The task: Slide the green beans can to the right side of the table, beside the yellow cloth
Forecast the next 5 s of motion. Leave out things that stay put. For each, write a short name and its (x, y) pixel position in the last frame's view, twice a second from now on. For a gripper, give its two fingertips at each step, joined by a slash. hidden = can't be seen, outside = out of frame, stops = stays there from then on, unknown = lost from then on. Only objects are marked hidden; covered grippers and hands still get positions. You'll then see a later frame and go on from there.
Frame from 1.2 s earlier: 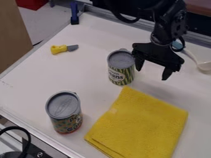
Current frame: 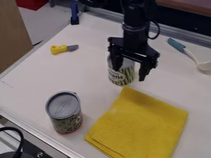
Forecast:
green beans can: (121, 67) (121, 67) (121, 67) (121, 67) (123, 67) (132, 69) (144, 71) (167, 77) (186, 80) (198, 84) (198, 84)
black robot gripper: (116, 71)/(141, 81) (91, 69)/(112, 81) (84, 58)/(95, 74) (91, 51)/(95, 69) (102, 50)/(102, 67) (115, 54)/(112, 71) (130, 58)/(126, 76) (150, 65)/(148, 84) (167, 70)/(167, 89) (178, 75)/(179, 93) (152, 63)/(160, 79)

